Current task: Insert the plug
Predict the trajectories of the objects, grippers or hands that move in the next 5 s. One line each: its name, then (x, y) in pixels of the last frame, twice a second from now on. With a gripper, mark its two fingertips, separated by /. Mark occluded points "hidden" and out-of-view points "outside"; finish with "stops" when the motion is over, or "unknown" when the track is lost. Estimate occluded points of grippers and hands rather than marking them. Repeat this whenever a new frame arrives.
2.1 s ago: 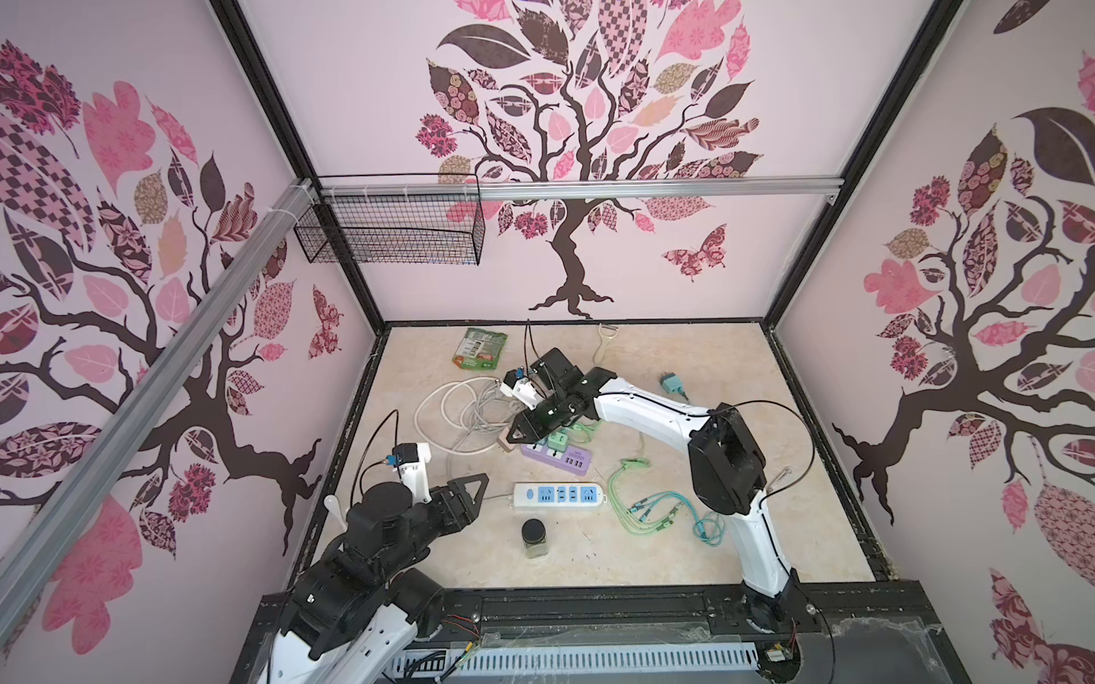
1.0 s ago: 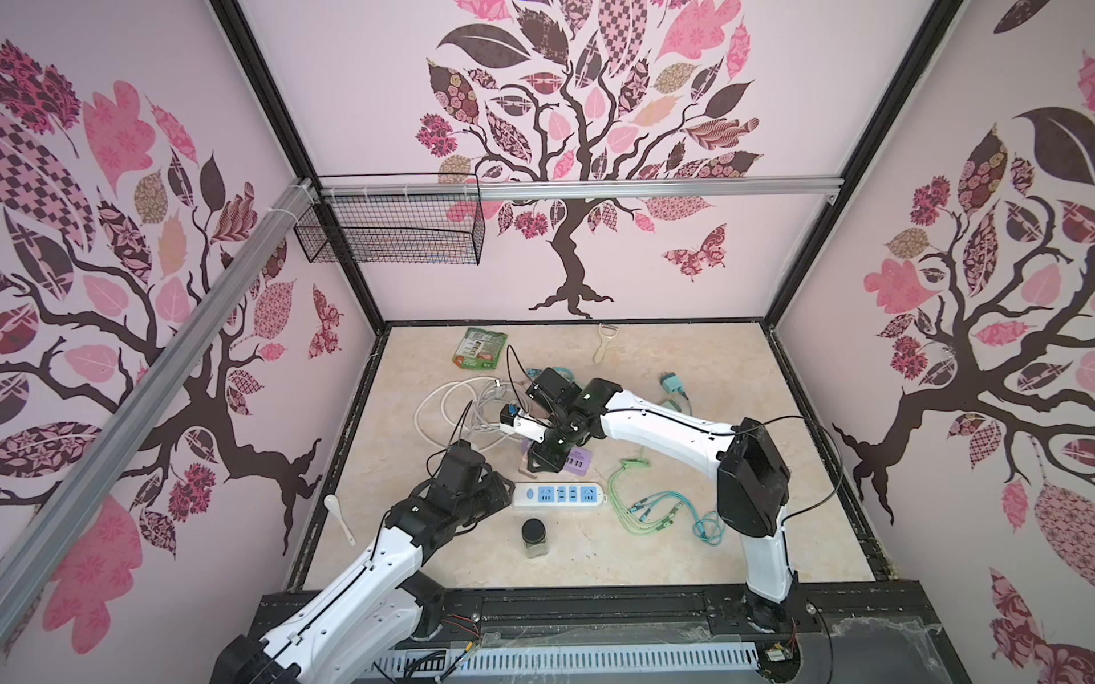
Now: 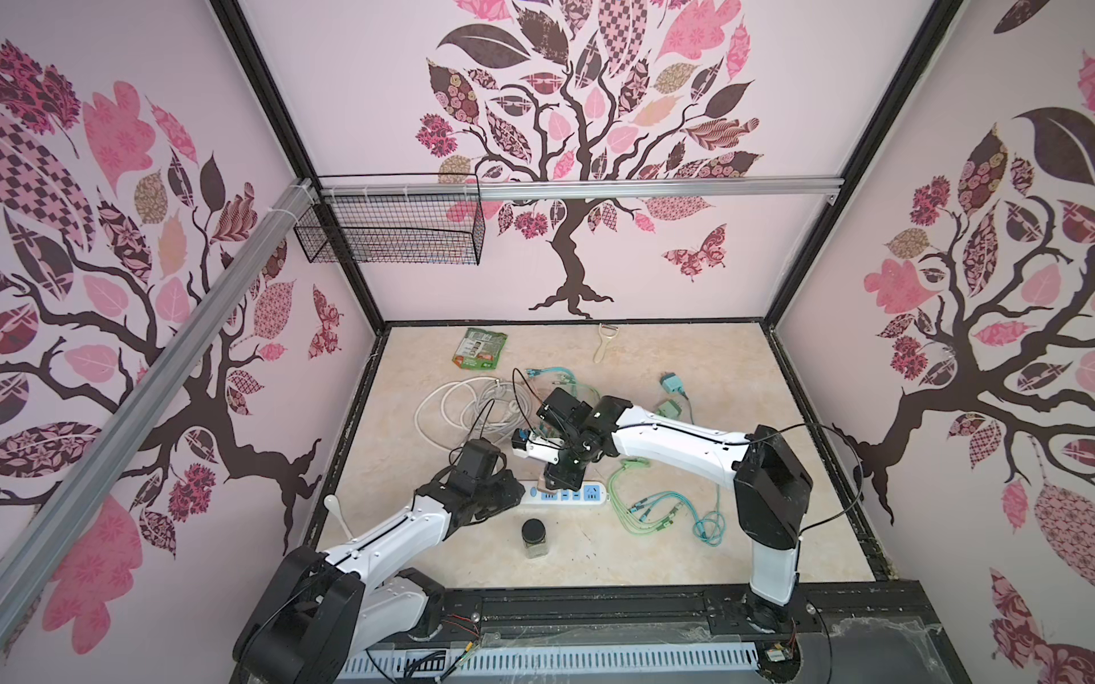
robot's left gripper: (515, 494)/(523, 490) (515, 493)/(523, 489) (515, 493)/(523, 489) (513, 494)/(521, 491) (511, 495)/(519, 491) (510, 495)/(518, 492) (510, 496)/(517, 492) (504, 494)/(515, 489) (496, 498)/(509, 491) (492, 500)/(510, 491) (487, 500)/(511, 489)
robot's right gripper: (549, 488)/(552, 477) (551, 491)/(554, 479) (552, 496)/(554, 484) (552, 493)/(554, 481) (552, 493)/(553, 481) (553, 494)/(554, 482) (553, 496)/(555, 483) (552, 496)/(554, 484) (549, 502)/(553, 482) (562, 507)/(569, 478) (592, 477)/(612, 452)

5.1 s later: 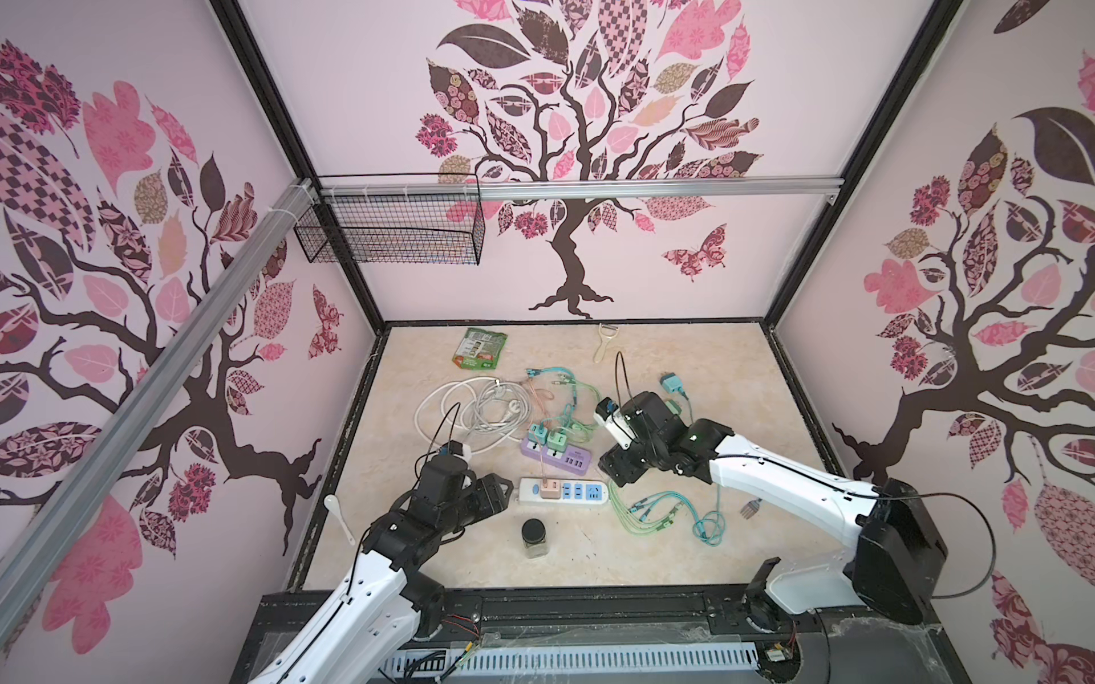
green plug adapter: (667, 410) hidden hidden hidden hidden hidden hidden (642, 400) (620, 403) (613, 415) (606, 436)
robot's left gripper: (487, 496)/(512, 486) (486, 480)/(514, 472) (485, 476)/(513, 471) (484, 475)/(513, 470) (484, 475)/(512, 470) (484, 475)/(512, 470) (485, 475)/(513, 470) (503, 469)/(530, 464) (538, 448)/(559, 443) (571, 447)/(590, 444) (581, 442)/(599, 438)
robot's right gripper: (600, 466)/(624, 444) (638, 421)/(671, 416) (651, 413)/(682, 416) (650, 411)/(678, 417) (645, 401)/(671, 407) (645, 402)/(665, 405) (647, 403)/(663, 405) (643, 386)/(659, 386) (617, 405)/(632, 397) (608, 429)/(620, 417) (600, 449)/(611, 435)

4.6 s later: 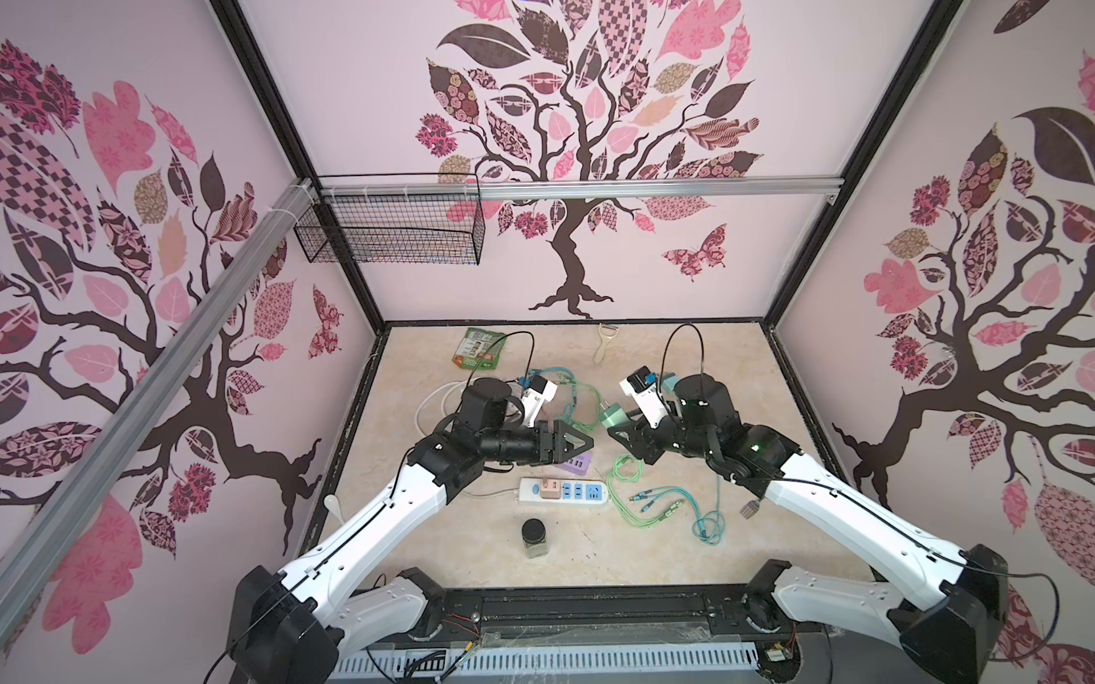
green plug adapter: (613, 417) (604, 441) (599, 446) (599, 445) (597, 435) (593, 420) (586, 415) stops
robot's left gripper: (573, 447)/(592, 443) (583, 440)/(600, 436) (587, 442)/(599, 439) (590, 442)/(597, 440) (589, 435)/(596, 434) (583, 415)/(590, 415) (577, 405)/(581, 409) (572, 413)/(574, 420) stops
robot's right gripper: (608, 432)/(621, 420) (597, 454)/(608, 439) (593, 462)/(603, 446) (592, 458)/(602, 441) (608, 449)/(629, 428) (607, 464)/(622, 450) (593, 455)/(596, 445) (584, 437)/(583, 429) (586, 430)/(583, 421) stops

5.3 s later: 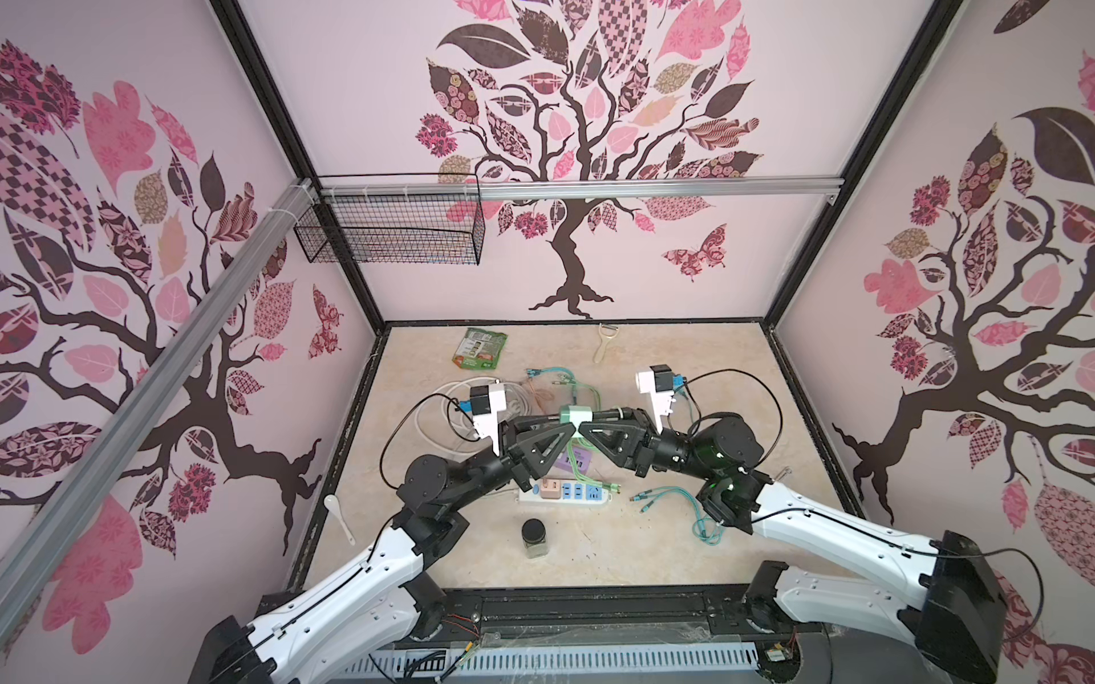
green plug adapter: (577, 417) (580, 416) (606, 410) (609, 445) (608, 462) hidden hidden hidden hidden hidden hidden
robot's left gripper: (571, 419)/(575, 429) (559, 424)/(569, 441) (531, 438)/(546, 447) (501, 460)/(516, 457) (494, 478)/(510, 473) (503, 480)/(518, 476) (512, 484)/(525, 481) (518, 483)/(529, 481) (519, 485)/(529, 482) (517, 490)/(527, 487) (517, 493)/(526, 491)
robot's right gripper: (580, 427)/(579, 419) (586, 418)/(587, 412) (607, 415)/(614, 409) (607, 447)/(616, 441) (605, 465)/(616, 461) (595, 477)/(606, 475) (583, 483)/(595, 482) (577, 486)/(589, 485) stops

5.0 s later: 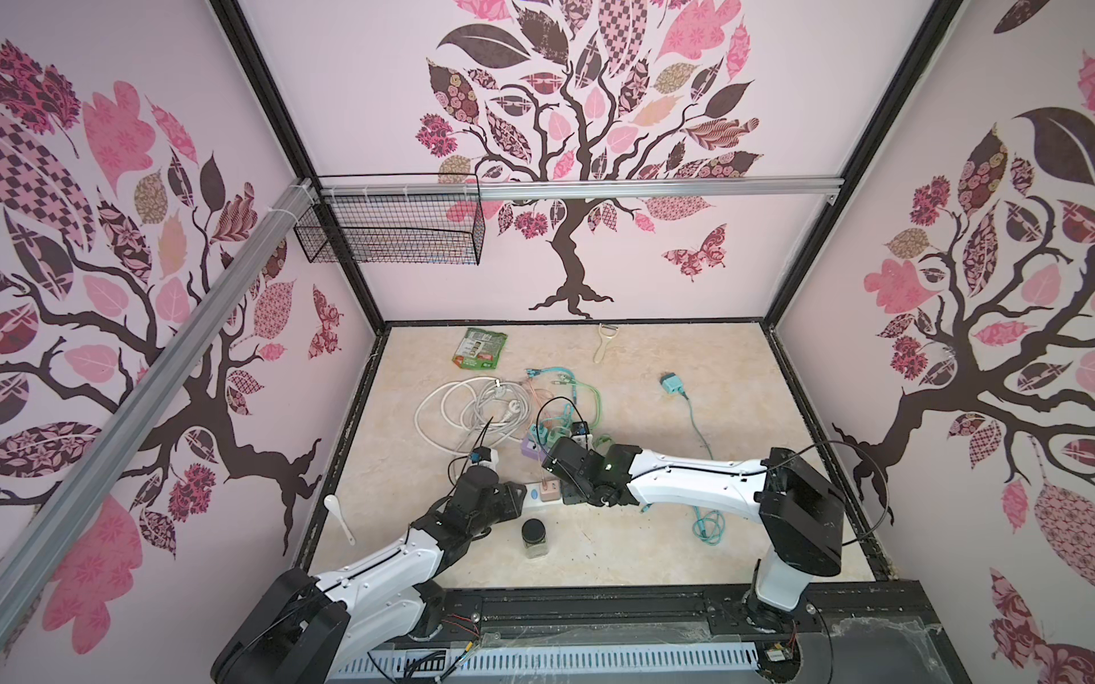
robot's left gripper: (517, 493)/(526, 491) (516, 494)/(526, 491) (515, 495)/(525, 492) (514, 494)/(523, 492) (514, 494)/(523, 491) (513, 494)/(523, 492) (505, 498)/(523, 495) (498, 488)/(522, 484) (491, 479)/(518, 475) (483, 482)/(511, 480) (481, 483)/(508, 481)
robot's right gripper: (572, 483)/(584, 481) (570, 482)/(583, 479) (569, 481)/(581, 478) (566, 478)/(578, 475) (571, 493)/(589, 488) (567, 497)/(593, 490) (567, 492)/(600, 480) (633, 430)/(669, 424) (664, 408)/(698, 402) (663, 397)/(694, 391) (663, 389)/(689, 386)

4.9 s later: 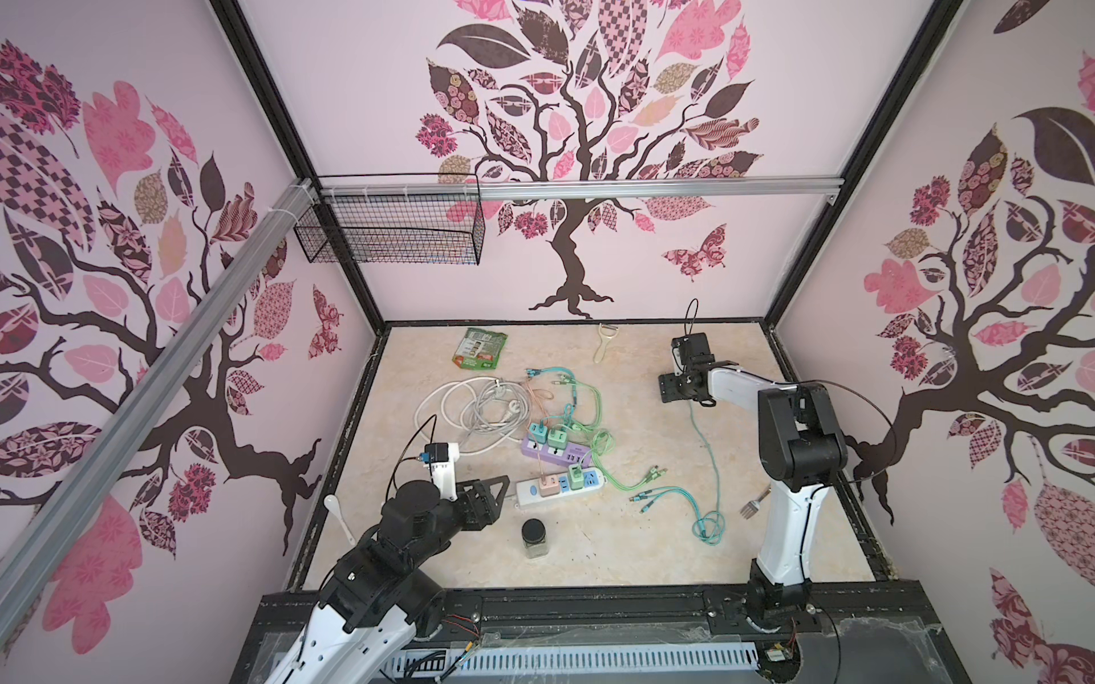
teal plug adapter: hidden hidden hidden hidden (680, 364) (655, 391) (628, 434) (615, 463) stops
robot's left gripper: (481, 483)/(508, 481) (481, 483)/(508, 481) (480, 482)/(507, 480) (480, 483)/(508, 480) (498, 474)/(525, 473) (543, 462)/(565, 463) (579, 460)/(600, 464) (591, 460)/(610, 462) (597, 465)/(610, 467) (600, 465)/(608, 465) (599, 457)/(606, 458)
robot's right gripper: (664, 390)/(692, 386) (664, 391)/(686, 388) (664, 385)/(682, 384) (668, 385)/(683, 384) (671, 366)/(688, 366) (645, 403)/(660, 396) (620, 454)/(631, 441) (606, 478)/(614, 461) (602, 482)/(610, 463) (599, 482)/(608, 463) (618, 473)/(635, 448)

